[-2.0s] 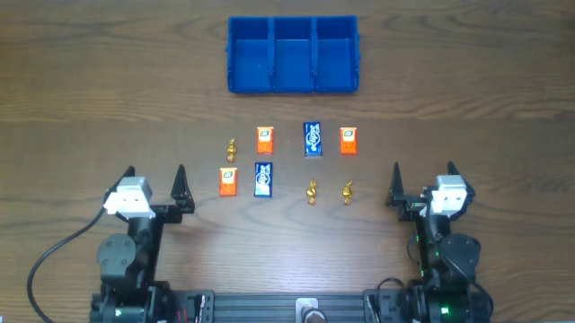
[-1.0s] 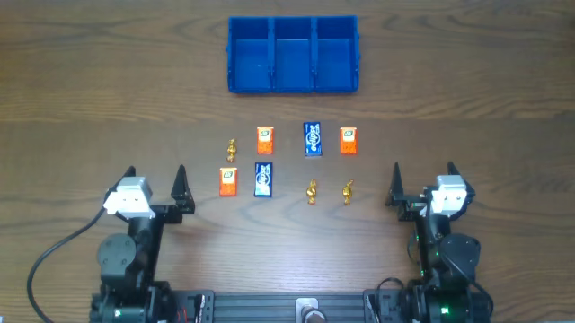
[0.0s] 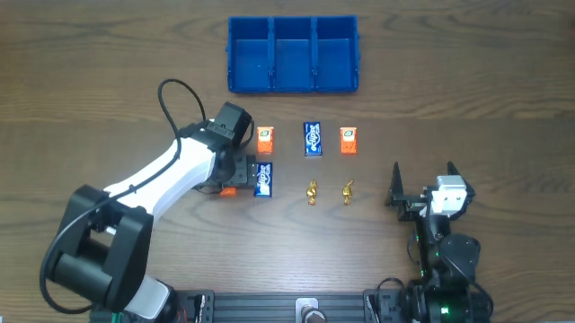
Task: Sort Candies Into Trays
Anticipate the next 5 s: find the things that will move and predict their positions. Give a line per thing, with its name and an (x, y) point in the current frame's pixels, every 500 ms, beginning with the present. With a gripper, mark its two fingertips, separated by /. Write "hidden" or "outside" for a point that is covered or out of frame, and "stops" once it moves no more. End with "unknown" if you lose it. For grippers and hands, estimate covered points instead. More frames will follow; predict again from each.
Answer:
orange Tic Tac box: (228, 182) (228, 181) (240, 114) (252, 47) (254, 52) (255, 57) stops
orange Tic Tac box: (265, 140) (265, 140) (265, 140) (265, 140) hidden hidden hidden hidden hidden (249, 74) (249, 74)
robot's left gripper: (211, 176)/(249, 176) (224, 175)/(236, 175) (236, 28)/(251, 27) (244, 39)/(259, 38) (239, 99)/(282, 97) (253, 146)/(282, 145) (263, 144)/(275, 144) (232, 21)/(247, 18) (233, 38)/(271, 34) (325, 136)/(363, 137) (337, 148)/(369, 150)

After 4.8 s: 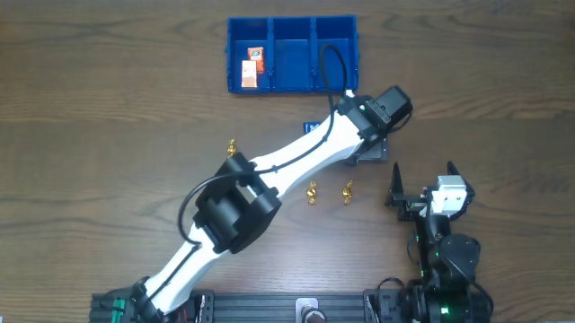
robot's left gripper: (337, 147)/(372, 149) (342, 148)/(358, 149) (329, 95)/(344, 95) (236, 51)/(251, 50) (221, 54)/(262, 51) (87, 107)/(147, 107) (148, 162)/(194, 169) stops
robot's right gripper: (397, 163)/(446, 161) (397, 163)/(446, 161) (397, 163)/(446, 161) (397, 163)/(446, 161) (397, 163)/(446, 161) (397, 163)/(446, 161) (397, 163)/(446, 161) (397, 163)/(446, 161) (391, 141)/(439, 139) (264, 142)/(305, 132) (244, 183)/(284, 182)

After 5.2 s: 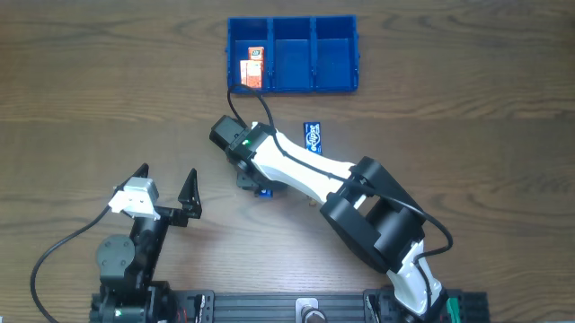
blue Eclipse gum pack: (263, 179) (288, 84) (293, 67) (294, 68) hidden hidden (293, 71) stops
blue Eclipse gum pack: (313, 139) (313, 139) (313, 139) (313, 139) (313, 139) (311, 139) (309, 139) hidden hidden hidden (284, 54)
robot's right gripper: (257, 181)/(273, 181) (269, 91)/(283, 91) (289, 45)/(301, 45) (274, 54)/(311, 51) (282, 134)/(323, 128) (293, 144)/(331, 144) (300, 146)/(313, 146) (280, 31)/(295, 31) (283, 46)/(296, 46) (274, 48)/(314, 47) (216, 152)/(252, 147)

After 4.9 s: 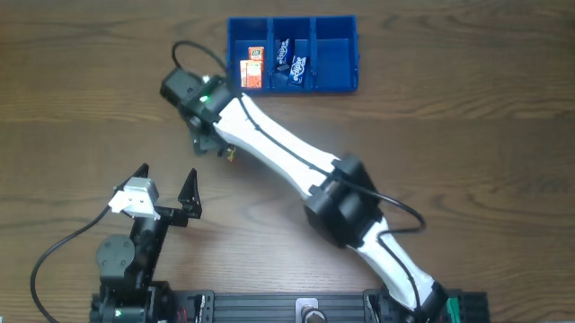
gold-wrapped candy: (232, 150) (232, 150) (232, 150) hidden (331, 62) (320, 66) (320, 66) (320, 66) hidden (320, 66) (320, 66)
gold-wrapped candy: hidden hidden (312, 192) (312, 192) (312, 192) (312, 192) hidden hidden hidden (336, 54) (334, 51)
robot's right gripper: (212, 142)/(251, 137) (221, 147)/(246, 147) (232, 150)/(238, 150) (334, 36)/(340, 37) (318, 46)/(352, 48) (294, 171)/(334, 169) (293, 193)/(326, 194) (304, 193)/(321, 193) (313, 185)/(320, 185) (338, 35)/(345, 36) (328, 55)/(362, 54)

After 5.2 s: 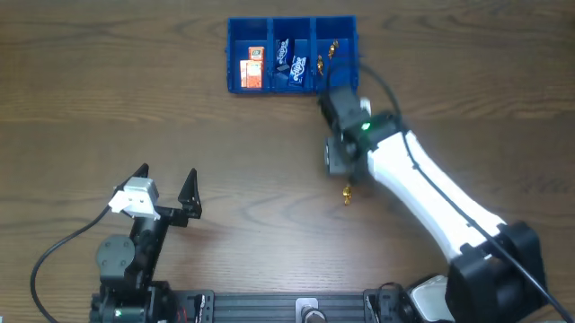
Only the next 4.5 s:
gold-wrapped candy: (348, 192) hidden hidden hidden hidden (334, 49) stops
robot's right gripper: (336, 163)/(368, 161) (332, 193)/(359, 195) (342, 179)/(348, 179) (332, 19)/(339, 19) (322, 39)/(359, 38) (382, 20)/(446, 22) (418, 154)/(471, 160) (396, 161)/(448, 157) (392, 165)/(441, 160) (392, 165)/(441, 160)

